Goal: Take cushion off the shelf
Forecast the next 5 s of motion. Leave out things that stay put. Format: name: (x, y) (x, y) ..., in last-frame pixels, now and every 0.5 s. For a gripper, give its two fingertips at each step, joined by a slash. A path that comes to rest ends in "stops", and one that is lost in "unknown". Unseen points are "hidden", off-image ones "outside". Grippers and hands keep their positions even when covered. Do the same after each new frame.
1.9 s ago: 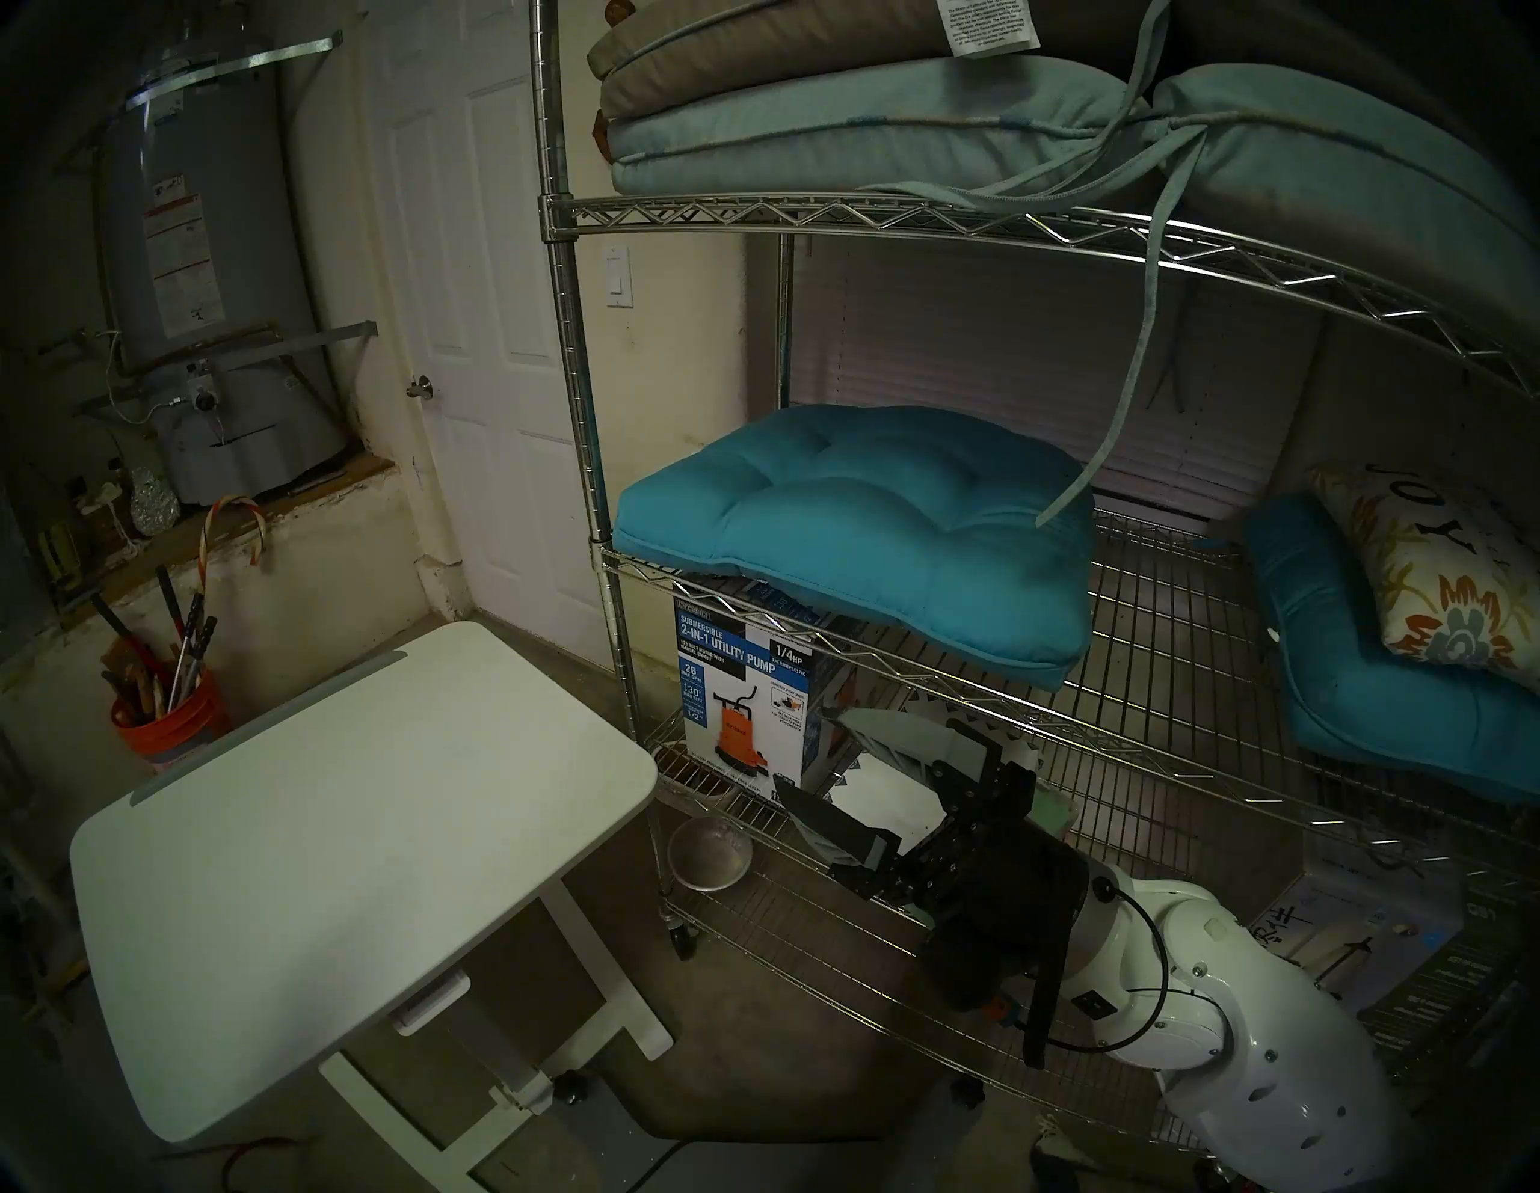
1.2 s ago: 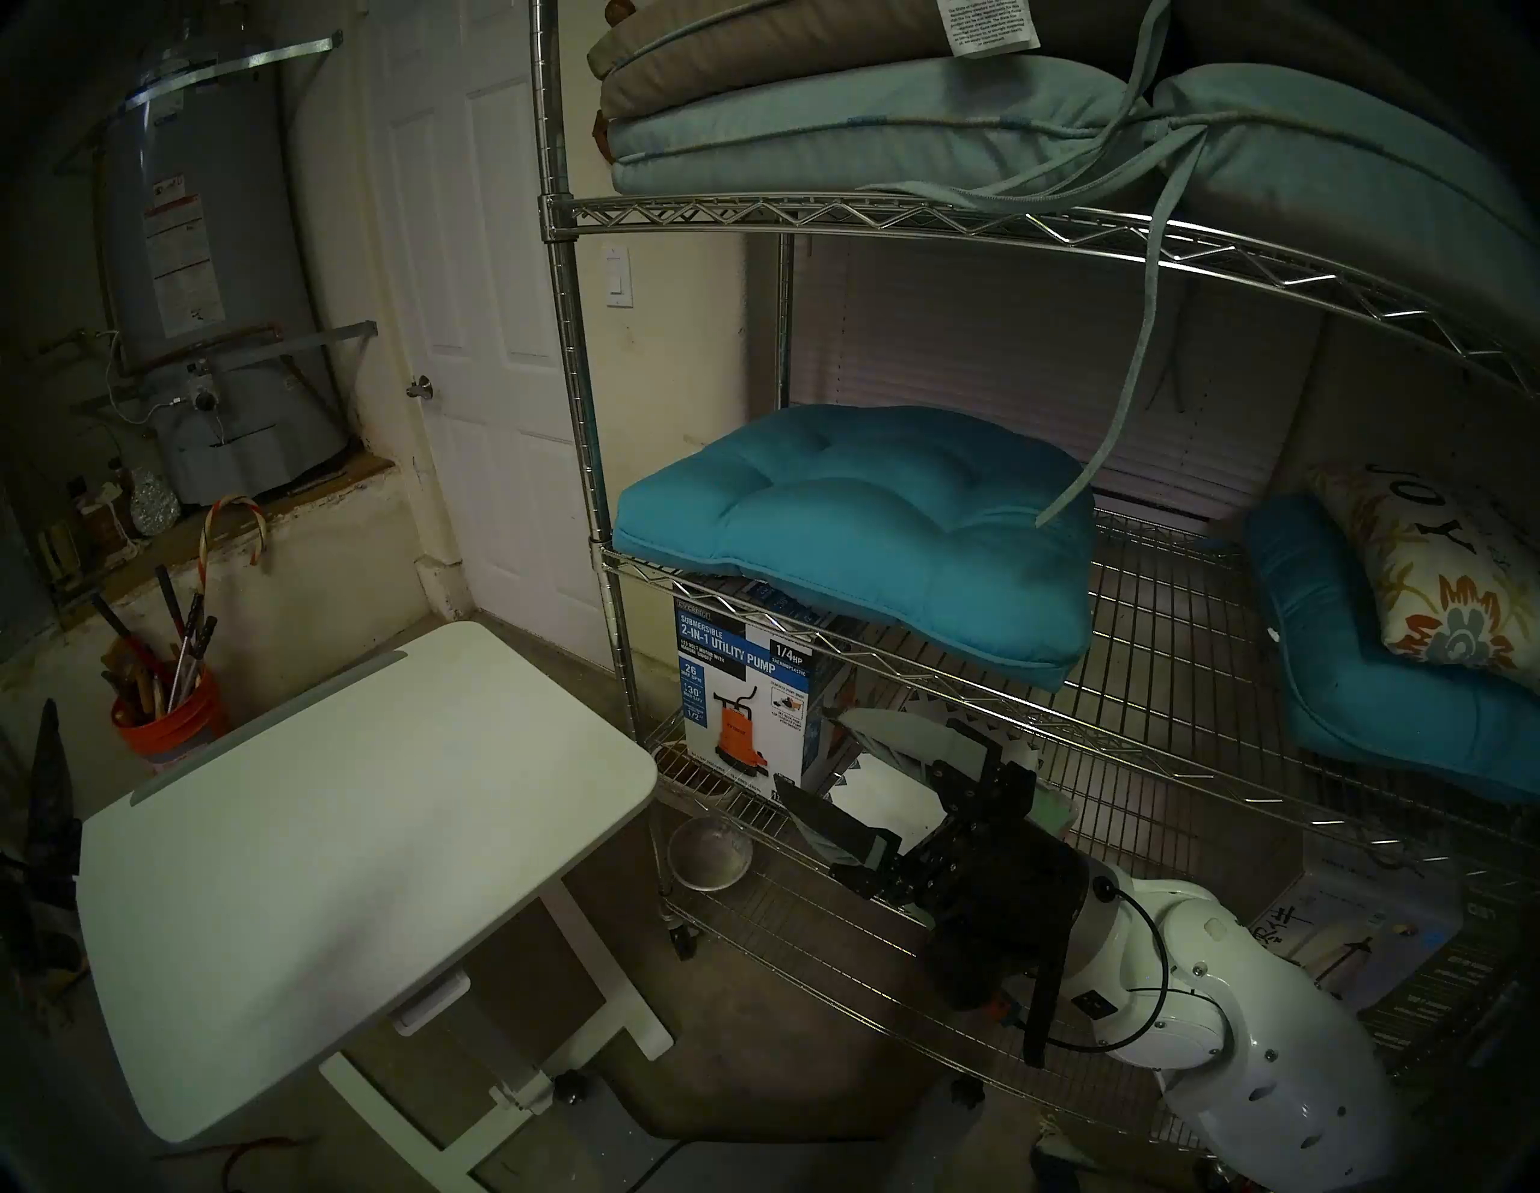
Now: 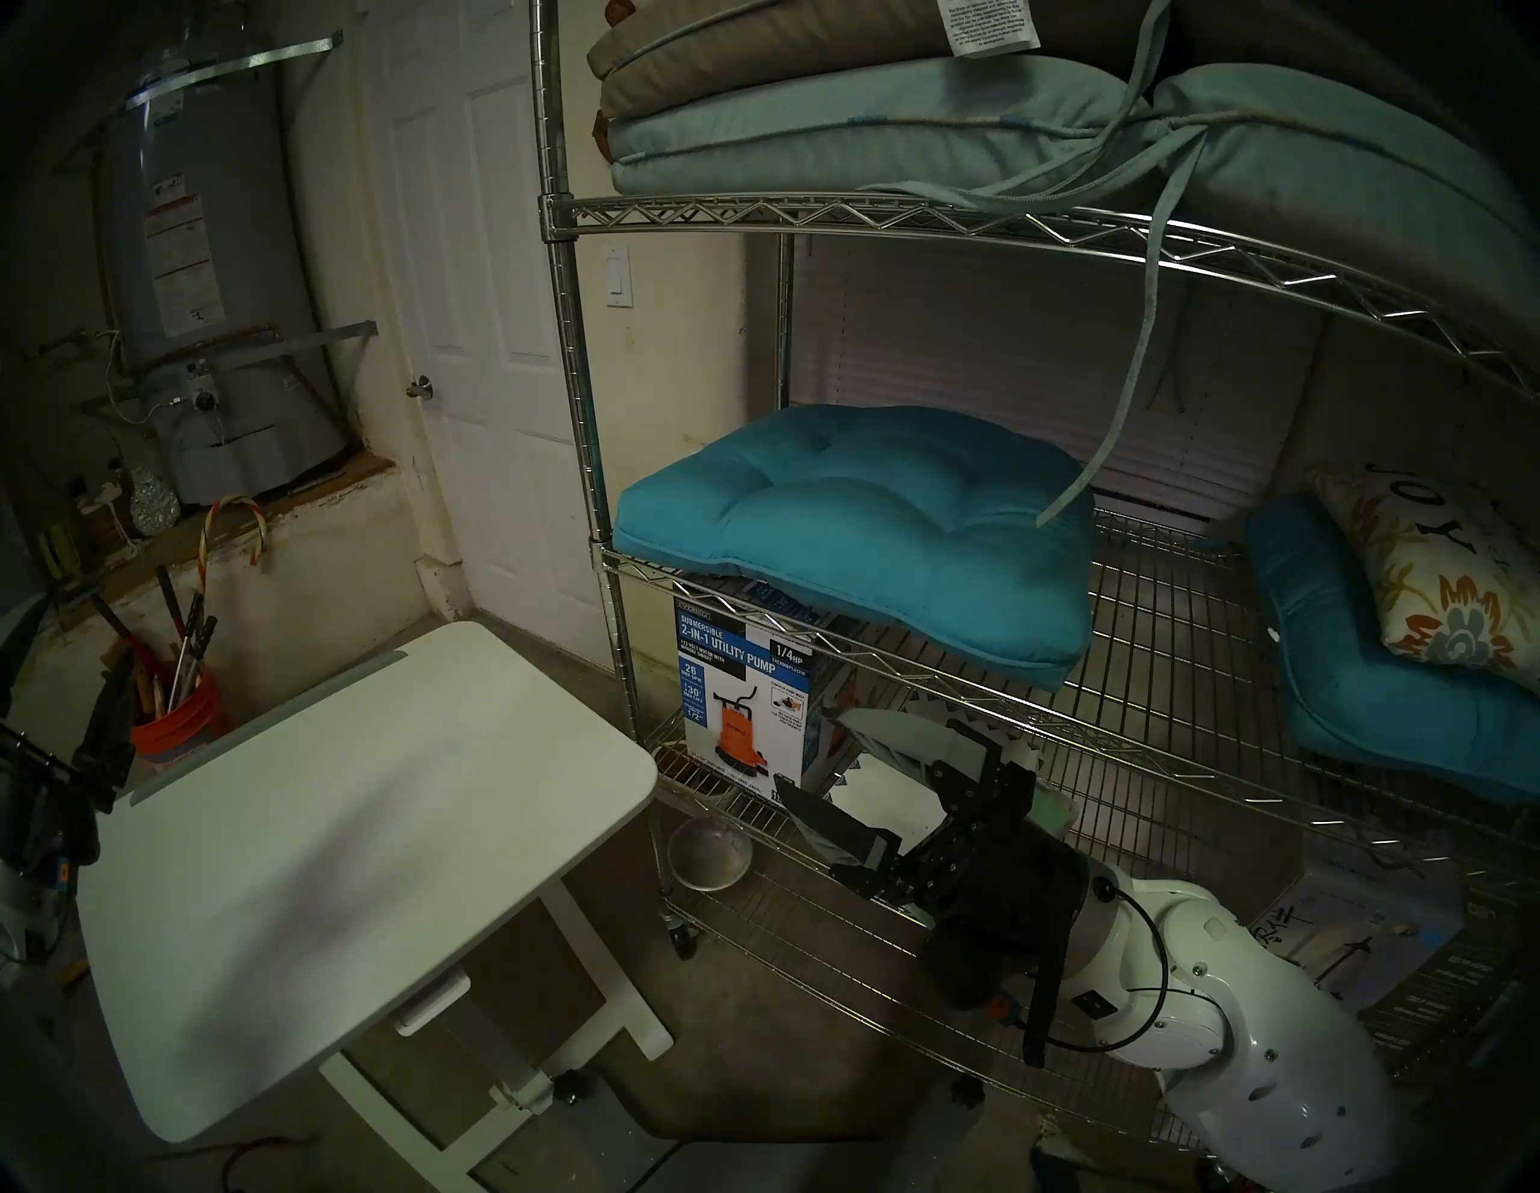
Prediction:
robot's left gripper: outside/(130, 650) (123, 482)/(195, 539) (143, 422)/(236, 469) (142, 418)/(231, 460) (195, 463)/(296, 501) (290, 474)/(372, 534) (398, 475)/(455, 546) (464, 476)/(509, 544) (528, 448)/(570, 518) (546, 453)/(587, 522) (570, 485)/(602, 554)

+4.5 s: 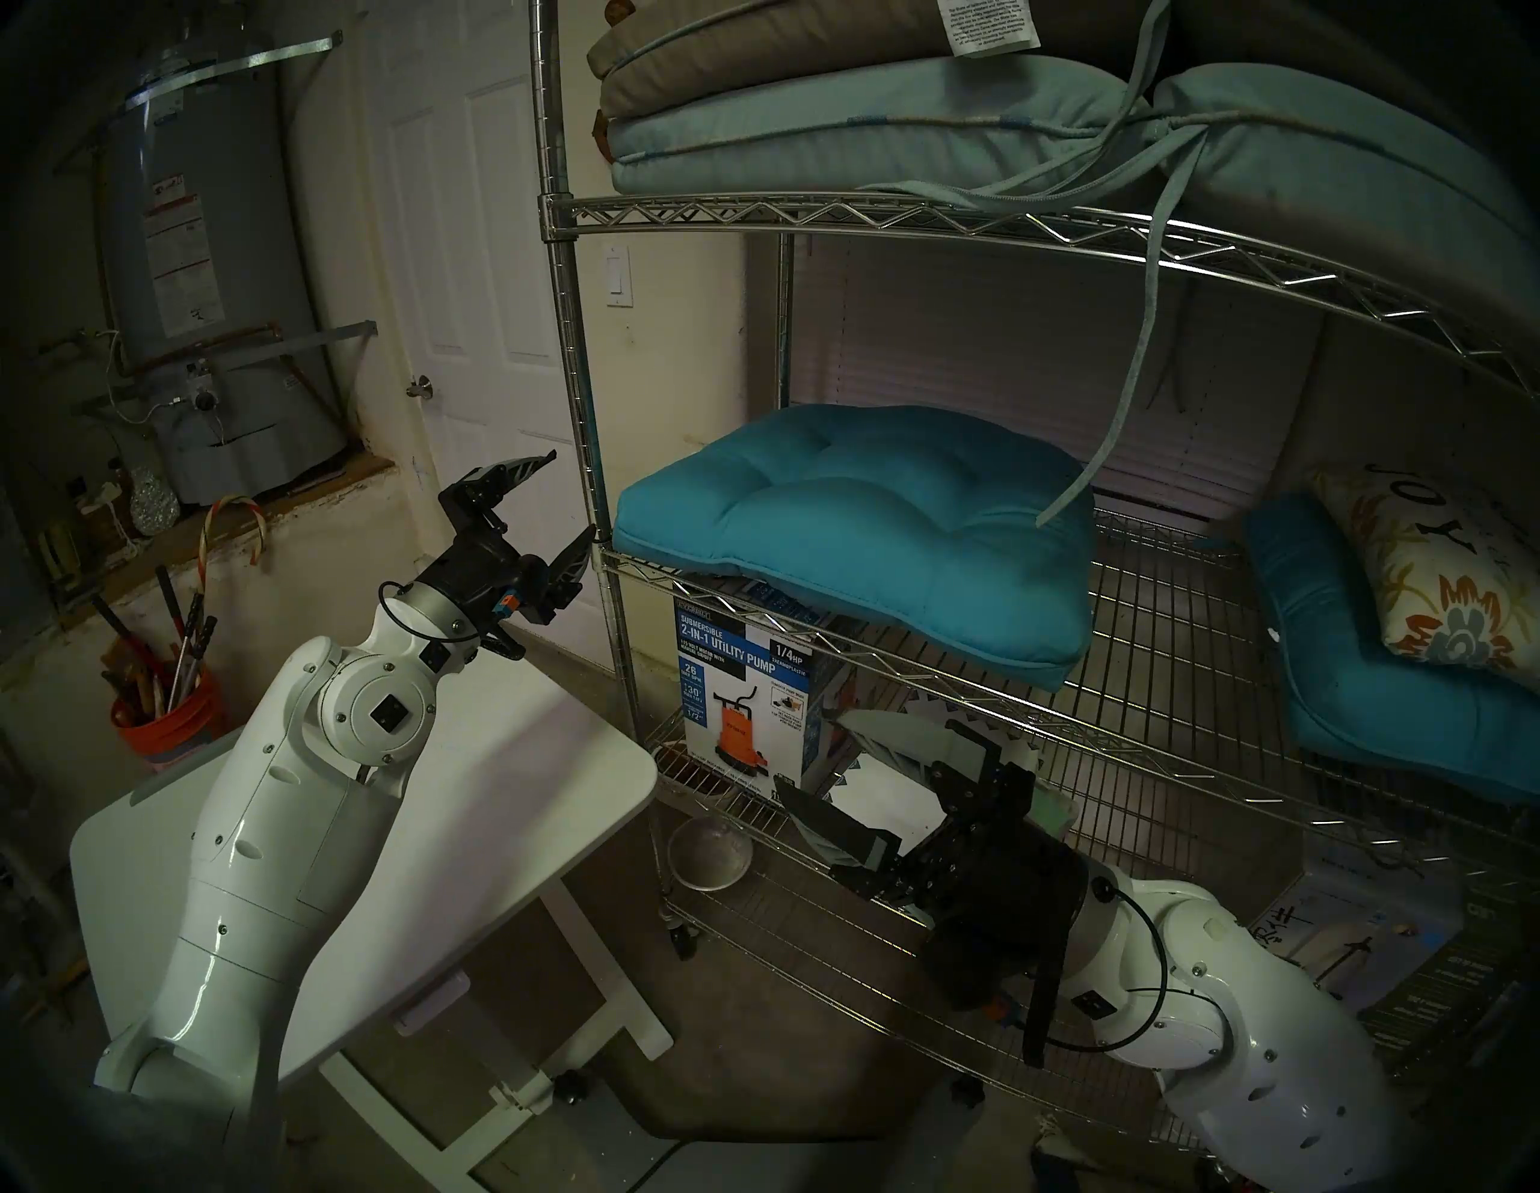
teal tufted cushion: (871, 527) (871, 527) (871, 527) (876, 524) (878, 522) (873, 529) (870, 538) (860, 547) (847, 554) stops
robot's left gripper: (546, 453)/(587, 522) (570, 485)/(602, 554) (591, 482)/(613, 551) (617, 472)/(636, 541) (631, 498)/(634, 504) (619, 516)/(622, 522) (604, 521)/(607, 528) (578, 536)/(581, 543) (556, 548)/(560, 554) (533, 512)/(575, 585) (554, 529)/(588, 602)

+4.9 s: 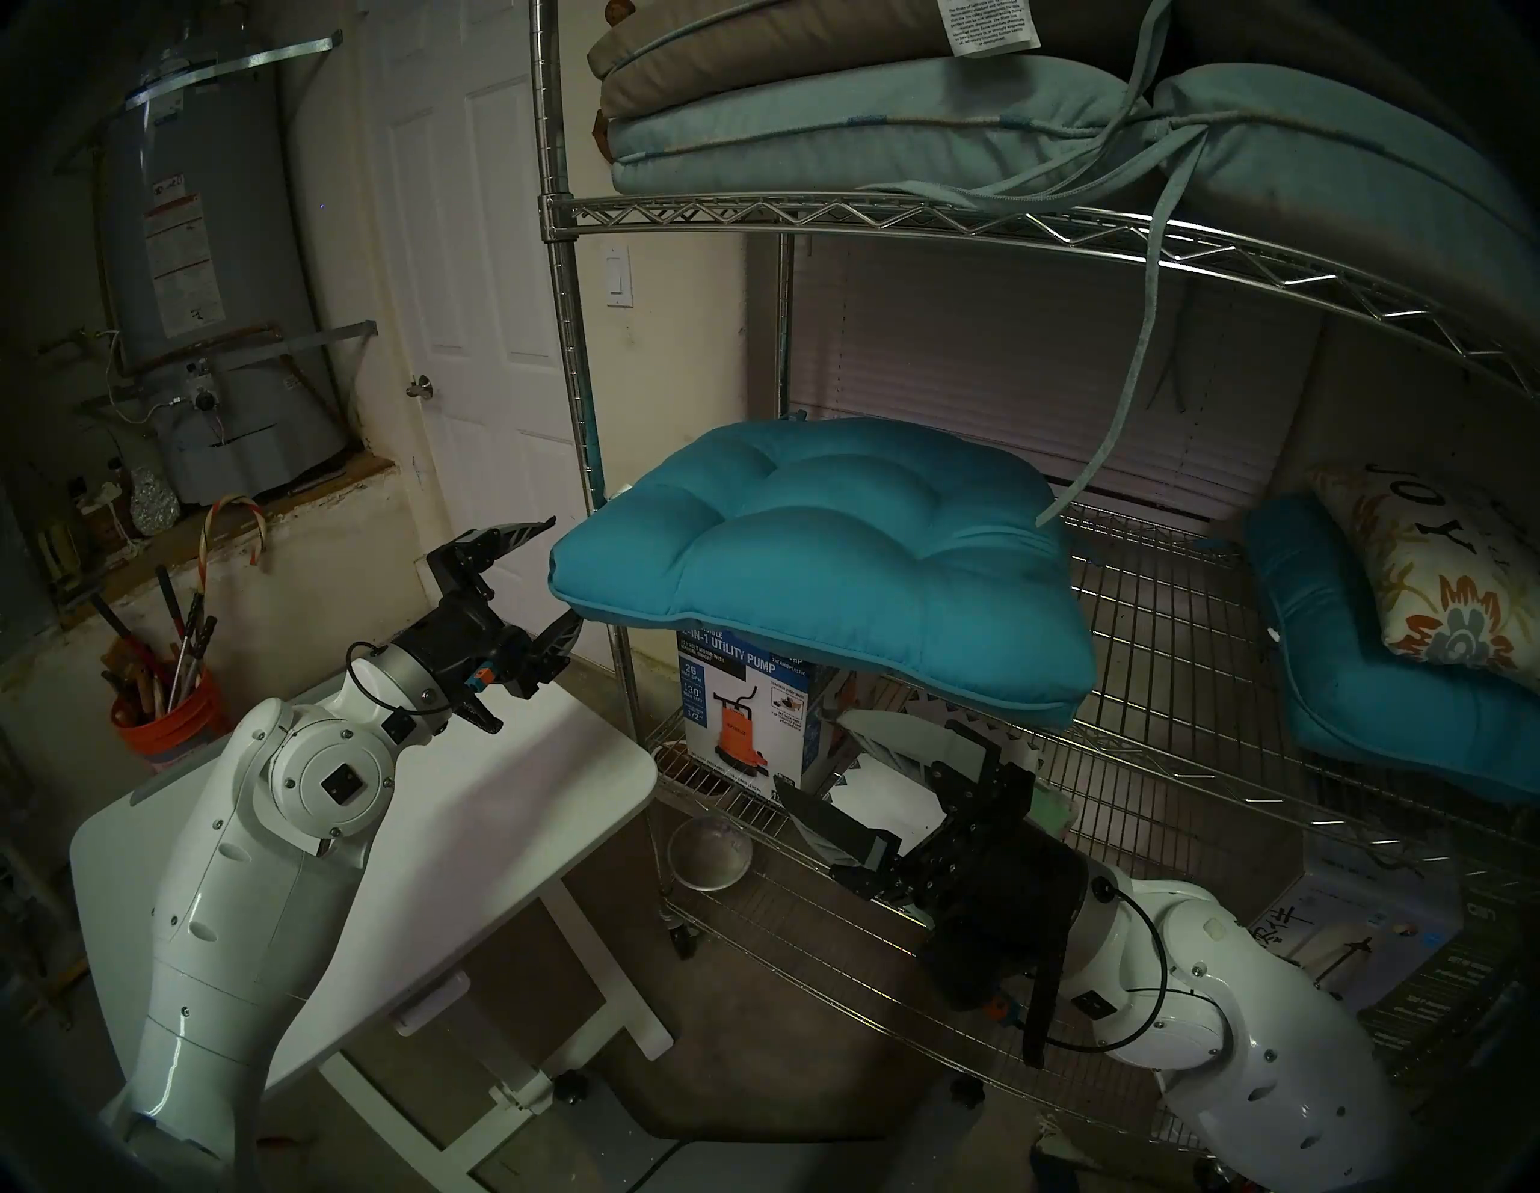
teal tufted cushion: (847, 556) (849, 556) (849, 556) (839, 560) (827, 564) (819, 565) stops
robot's left gripper: (550, 525)/(585, 598) (568, 538)/(595, 609) (569, 533)/(595, 602) (559, 554)/(563, 563) (542, 557)/(547, 566) (532, 551)/(537, 560) stops
robot's right gripper: (834, 711)/(786, 778) (834, 711)/(786, 778) (834, 711)/(786, 778) (834, 711)/(786, 778) (834, 711)/(786, 778) (865, 704)/(826, 767) (907, 692)/(877, 751) (939, 663)/(908, 721) (966, 650)/(934, 710) (950, 658)/(921, 717) (945, 656)/(915, 716)

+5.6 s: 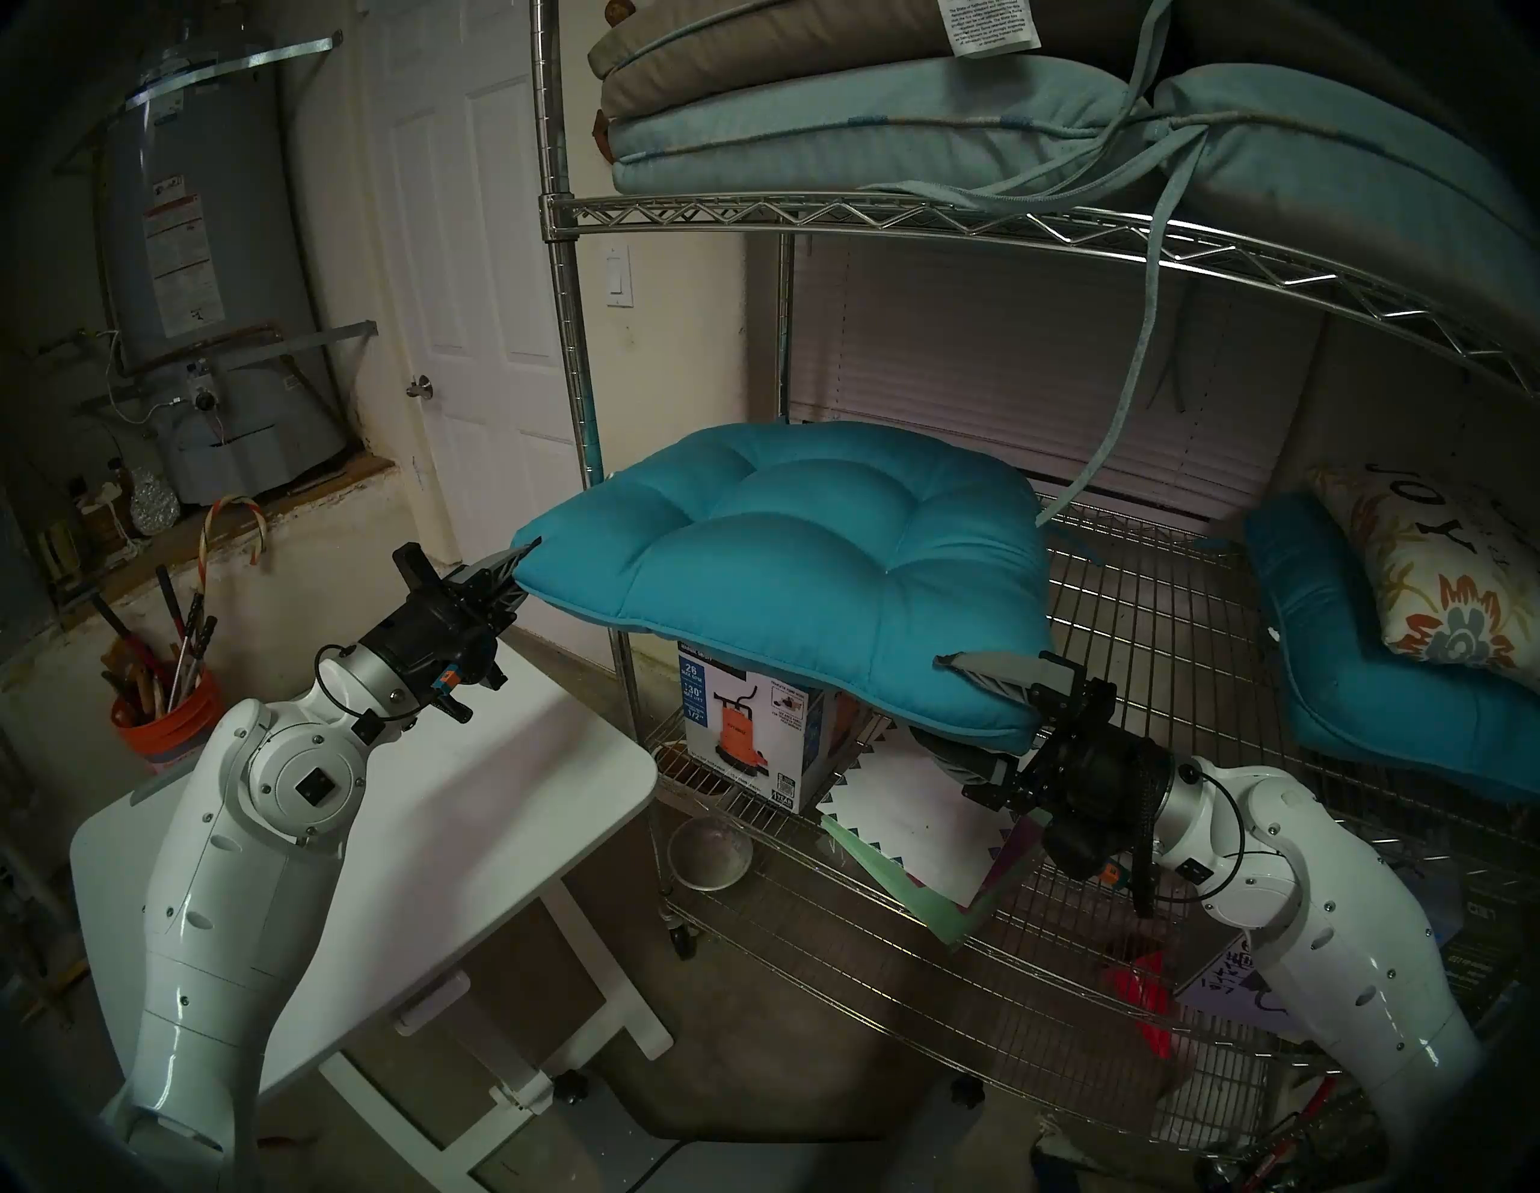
teal tufted cushion: (813, 565) (818, 541) (830, 541) (831, 551) (832, 560) (833, 570) (804, 595) (775, 621) (721, 655) (669, 688) (620, 717)
robot's left gripper: (531, 546)/(535, 555) (535, 548)/(540, 557) (538, 551)/(542, 560) (518, 548)/(524, 556) (483, 538)/(490, 547) (529, 557)/(537, 566) (480, 572)/(489, 581) (393, 575)/(405, 583) (306, 584)/(319, 592) (212, 588)/(225, 596) (121, 590)/(131, 598)
robot's right gripper: (947, 656)/(915, 718) (993, 578)/(959, 640) (986, 617)/(979, 629) (959, 656)/(952, 668) (943, 677)/(936, 689) (1021, 650)/(1011, 662) (1015, 677)/(1002, 690) (990, 723)/(973, 737) (954, 795)/(935, 809) (914, 863)/(895, 877) (863, 941)/(845, 955)

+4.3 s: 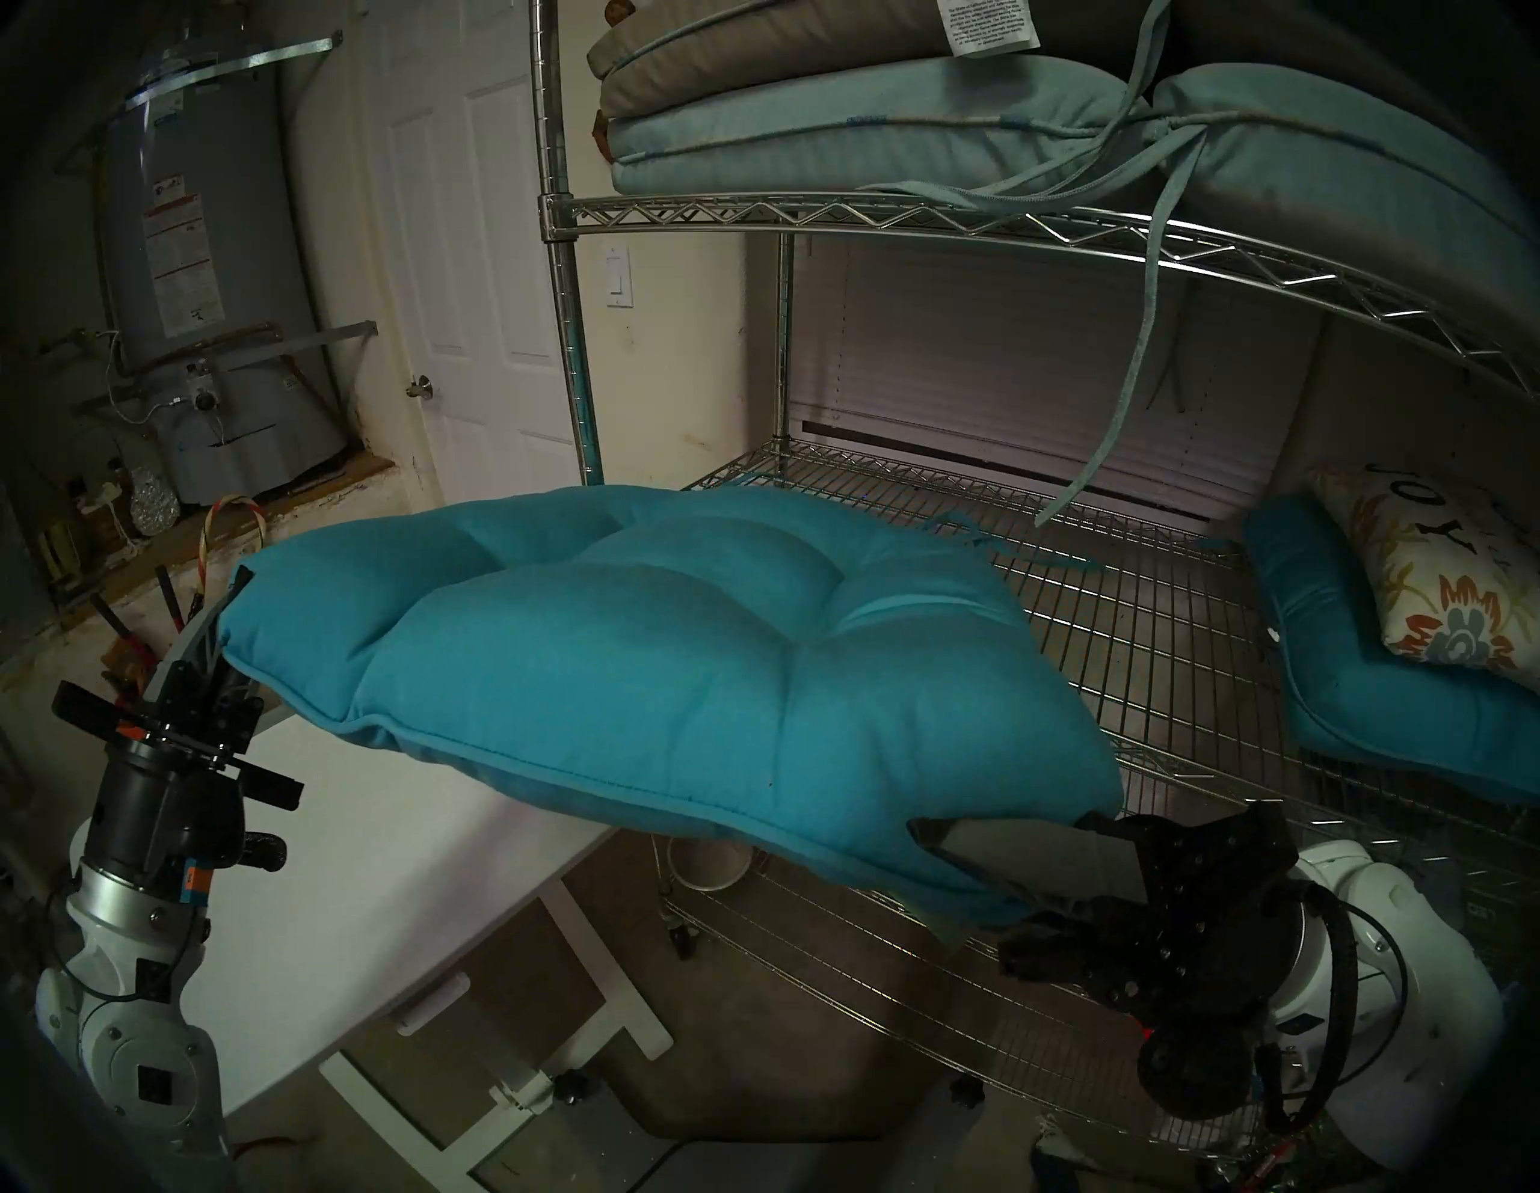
teal tufted cushion: (688, 676) (639, 706) (590, 735) (541, 765) (463, 823) (385, 880) (327, 870) (268, 860) (215, 841) (183, 787) (167, 750)
robot's left gripper: (246, 586)/(259, 594) (152, 588)/(165, 596) (102, 595)/(108, 602) outside stops
robot's right gripper: (931, 835)/(912, 849) (883, 913)/(864, 927) (851, 958)/(833, 971) (820, 991)/(803, 1001) (773, 1006)/(759, 1013) (709, 1000)/(700, 1005) (602, 990)/(598, 992) (452, 981)/(455, 982) (284, 991)/(291, 992) (196, 913)/(205, 916) (155, 831)/(163, 835)

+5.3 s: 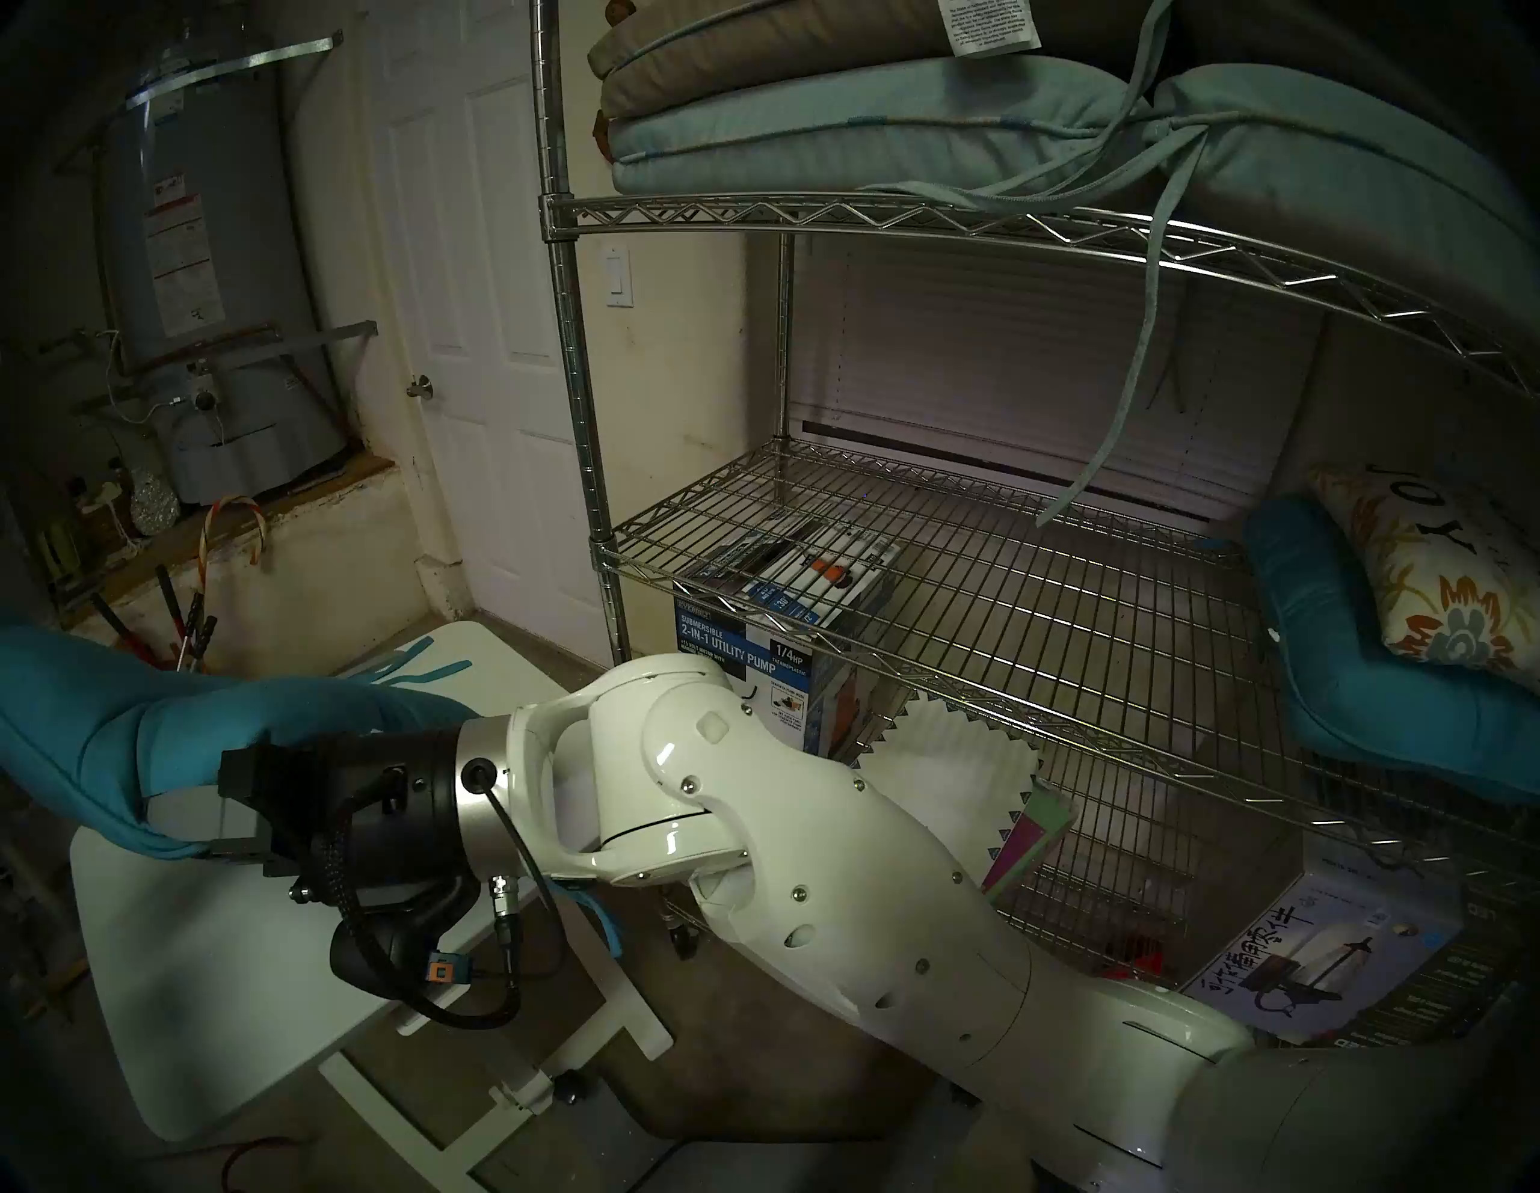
teal tufted cushion: (173, 741) (260, 777) (313, 847) (322, 873) (332, 900) (363, 886) (399, 863) (410, 851) stops
robot's left gripper: outside outside outside outside outside outside (203, 975)/(207, 978) (236, 1003)/(240, 1006) (246, 1011)/(250, 1014) (231, 998)/(236, 1001) (227, 996)/(231, 998)
robot's right gripper: (155, 830)/(162, 835) (199, 976)/(205, 981) outside outside outside outside (314, 1114)/(318, 1116) (287, 1082)/(329, 1103) (290, 1082)/(347, 1103) stops

